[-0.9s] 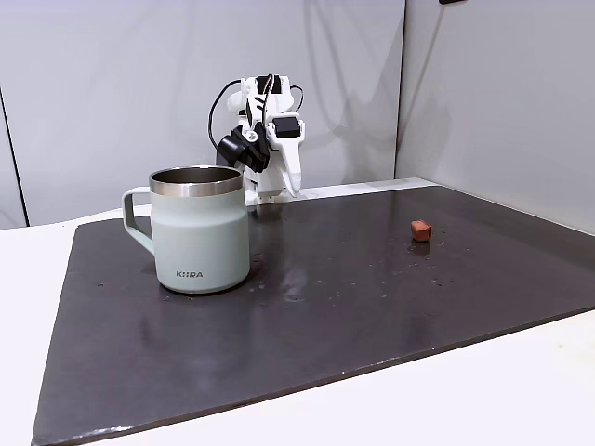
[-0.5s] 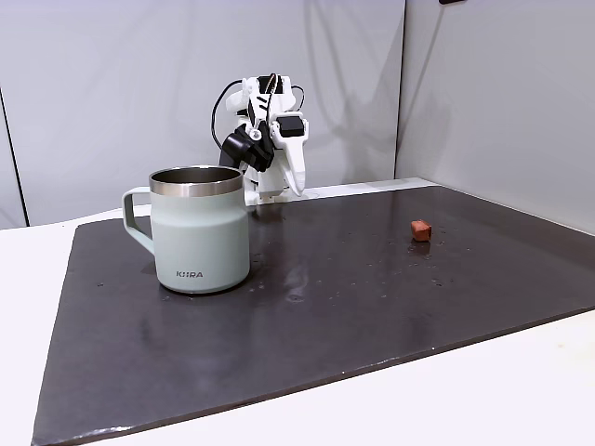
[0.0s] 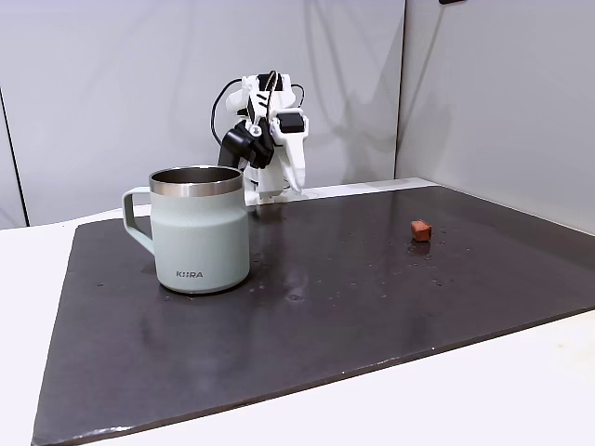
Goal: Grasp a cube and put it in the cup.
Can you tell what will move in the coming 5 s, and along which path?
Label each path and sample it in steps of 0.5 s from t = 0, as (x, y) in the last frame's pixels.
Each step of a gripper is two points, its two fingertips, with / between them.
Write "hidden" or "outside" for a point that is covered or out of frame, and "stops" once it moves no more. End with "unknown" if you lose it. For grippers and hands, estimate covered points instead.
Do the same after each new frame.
gripper: (299, 197)/(299, 197) (319, 159)/(319, 159) (339, 164)/(339, 164) (365, 177)/(365, 177) (399, 194)/(399, 194) (418, 209)/(418, 209) (427, 211)/(429, 211) (419, 217)/(441, 225) (422, 216)/(447, 224) (417, 223)/(440, 234) (412, 235)/(434, 248)

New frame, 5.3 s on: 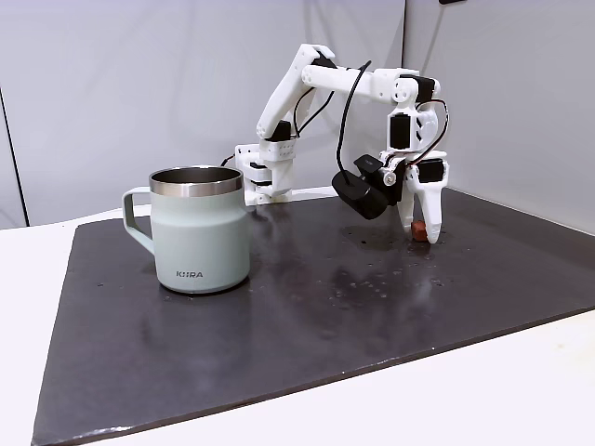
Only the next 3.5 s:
small reddish-orange cube: (421, 230) (419, 230) (420, 227) (384, 188) (348, 149) (298, 117) (212, 120) (194, 142)
gripper: (415, 233)/(434, 244) (415, 233)/(421, 236) (416, 230)/(421, 232) (423, 162)/(427, 161) (397, 149)/(399, 146) (298, 130)/(295, 127) (205, 137)/(199, 133) (191, 157)/(183, 155)

